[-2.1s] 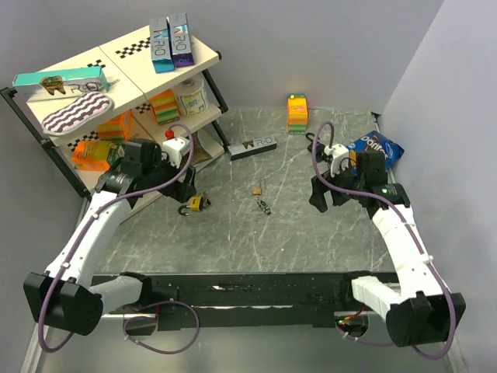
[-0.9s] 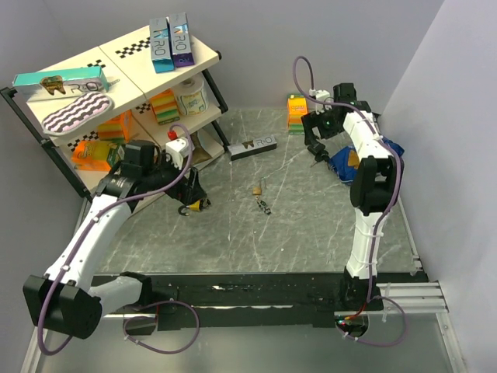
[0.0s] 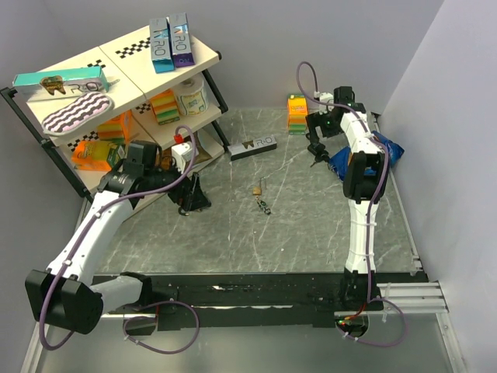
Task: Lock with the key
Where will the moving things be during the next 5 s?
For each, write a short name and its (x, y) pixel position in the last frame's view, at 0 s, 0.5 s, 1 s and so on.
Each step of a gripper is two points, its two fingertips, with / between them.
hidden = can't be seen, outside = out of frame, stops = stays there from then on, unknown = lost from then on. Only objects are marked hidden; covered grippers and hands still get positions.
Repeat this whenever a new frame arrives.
black padlock: (316, 146) (316, 146) (314, 151) (306, 165) (297, 183) (297, 183) (297, 183) (297, 183) (297, 183) (293, 180) (278, 187)
black-headed keys: (321, 158) (321, 158) (318, 162) (309, 176) (301, 194) (301, 194) (301, 194) (301, 194) (302, 195) (302, 195) (295, 206)
robot's left gripper: (197, 189)/(211, 203) (197, 189)/(211, 203) (197, 188)/(211, 202) (197, 188)/(210, 202) (197, 188)/(210, 203) (187, 179)/(206, 190) (187, 177)/(206, 188) (186, 177)/(206, 189) (186, 178)/(205, 190) (190, 178)/(206, 194) (208, 179)/(214, 209)
robot's right gripper: (310, 142)/(329, 136) (309, 154)/(326, 149) (310, 160)/(320, 158) (304, 174)/(308, 173) (296, 191)/(314, 186) (291, 188)/(308, 179) (292, 189)/(309, 178) (289, 185)/(303, 176) (289, 188)/(301, 180) (288, 193)/(298, 186) (276, 196)/(280, 188)

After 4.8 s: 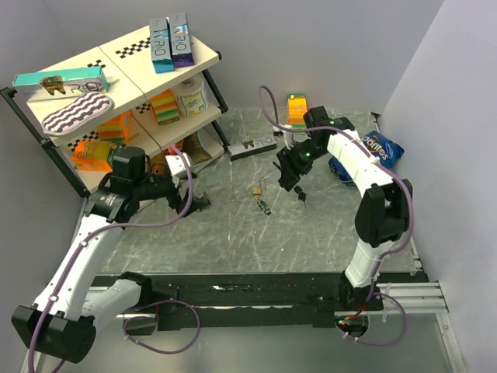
black padlock: (286, 174) (265, 211) (257, 233) (256, 242) (256, 239) (258, 231) (261, 223) (262, 217) (259, 208) (256, 201) (254, 196)
black-headed keys: (301, 194) (284, 226) (277, 247) (279, 253) (280, 252) (276, 244) (279, 233) hidden hidden hidden hidden
robot's left gripper: (198, 176)/(208, 202) (230, 197)/(229, 227) (240, 215)/(238, 239) (242, 231)/(241, 239) (240, 237)/(240, 237) (241, 229)/(241, 230) (246, 224)/(246, 224) (248, 219)/(248, 219) (245, 210)/(245, 210) (240, 201)/(240, 201) (241, 200)/(241, 200)
robot's right gripper: (281, 186)/(288, 179) (265, 226)/(265, 217) (261, 250)/(258, 240) (260, 254)/(257, 244) (259, 254)/(256, 234) (275, 230)/(278, 206) (274, 240)/(272, 212) (267, 234)/(265, 216) (263, 228)/(261, 213) (257, 217)/(256, 205) (253, 210)/(251, 202)

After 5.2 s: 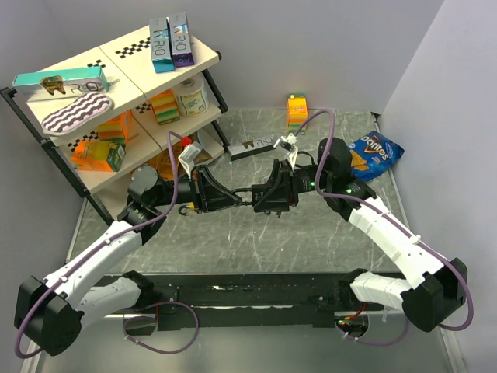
black padlock: (254, 196) (256, 198) (258, 200) (260, 200) (262, 203) (264, 211) (260, 214) (260, 215) (255, 211) (244, 199) (244, 201)
black-headed keys: (278, 209) (280, 212) (283, 214) (283, 213) (286, 215) (289, 224) (285, 222) (284, 223) (292, 221) (333, 209) (357, 215)
robot's left gripper: (242, 200)/(242, 201) (244, 203)/(244, 203) (248, 205)/(248, 205) (252, 205)/(252, 205) (258, 211)/(258, 211) (254, 213)/(254, 214) (249, 216)/(249, 217) (249, 217)/(249, 217) (240, 209)/(240, 209) (234, 202)/(234, 202) (235, 204)/(235, 204)
robot's right gripper: (253, 209)/(251, 203) (255, 212)/(253, 207) (258, 214)/(255, 210) (258, 214)/(255, 209) (261, 219)/(257, 214) (264, 214)/(260, 198) (279, 216)/(280, 200) (278, 218)/(278, 216) (286, 216)/(286, 216) (334, 202)/(334, 202) (357, 208)/(357, 208)

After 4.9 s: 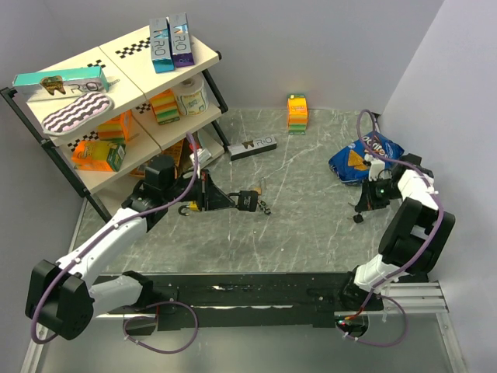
black padlock: (244, 200) (245, 201) (248, 208) (251, 215) (255, 221) (255, 221) (262, 220) (307, 208) (336, 218) stops
robot's left gripper: (235, 204)/(235, 204) (236, 204)/(236, 204) (239, 210)/(239, 210) (243, 216)/(243, 216) (247, 222)/(247, 222) (248, 223)/(248, 223) (248, 222)/(249, 222) (230, 206)/(241, 206) (225, 199)/(237, 200) stops
robot's right gripper: (357, 209)/(357, 209) (361, 205)/(361, 205) (353, 204)/(366, 201) (296, 201)/(309, 182) (264, 232)/(267, 204) (256, 236)/(257, 210) (255, 230)/(256, 213) (300, 210)/(310, 202) (326, 221)/(339, 220) (330, 216)/(344, 216) (323, 204)/(346, 205)

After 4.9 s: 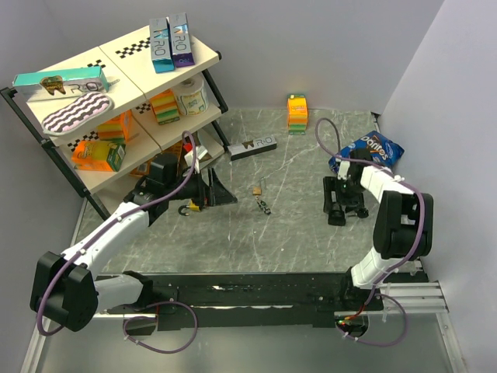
small brass padlock: (258, 188) (258, 188) (258, 188) (257, 189) (257, 191) (260, 190) (261, 195) (257, 208) (254, 221) stops
small keys with figurine charm: (263, 205) (263, 205) (263, 205) (263, 205) (263, 205) (263, 206) (265, 210) (267, 223) (269, 236) (270, 237) (268, 231)
robot's left gripper: (223, 199)/(236, 200) (209, 186)/(224, 186) (195, 183)/(211, 181) (195, 185)/(211, 182) (193, 185)/(209, 182) (195, 187)/(210, 183) (199, 184)/(211, 186) (215, 187)/(217, 212) (235, 212)/(233, 230) (241, 224)/(240, 232) (241, 227)/(241, 227)
robot's right gripper: (325, 210)/(346, 211) (293, 185)/(314, 179) (255, 197)/(275, 190) (252, 200)/(268, 195) (251, 195)/(263, 192) (257, 193)/(265, 191) (258, 197)/(263, 191) (264, 222)/(265, 215) (263, 234)/(262, 227) (261, 239)/(259, 233) (260, 242)/(258, 226)

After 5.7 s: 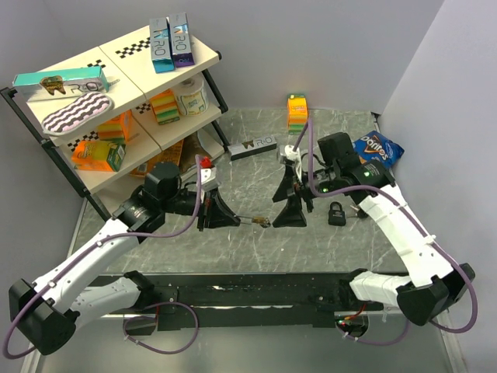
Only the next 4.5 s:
small brass padlock: (252, 220) (255, 217) (254, 218) (254, 220) (256, 224) (252, 221) (251, 220) (249, 217) (246, 214) (245, 214)
small keys with figurine charm: (266, 223) (267, 224) (273, 228) (272, 229) (271, 235) (265, 225) (264, 226) (272, 230) (287, 234) (297, 234)
robot's left gripper: (240, 222)/(240, 222) (243, 220)/(243, 220) (244, 219)/(244, 219) (245, 222)/(245, 222) (249, 227)/(249, 227) (240, 220)/(240, 220) (241, 221)/(241, 221) (240, 223)/(240, 223) (235, 215)/(235, 215) (233, 217)/(233, 217)
robot's right gripper: (272, 224)/(272, 201) (263, 231)/(261, 213) (260, 222)/(260, 222) (259, 224)/(259, 222) (259, 230)/(259, 227) (265, 215)/(265, 204) (263, 223)/(262, 212) (265, 222)/(265, 222) (287, 226)/(287, 226) (308, 221)/(308, 221)

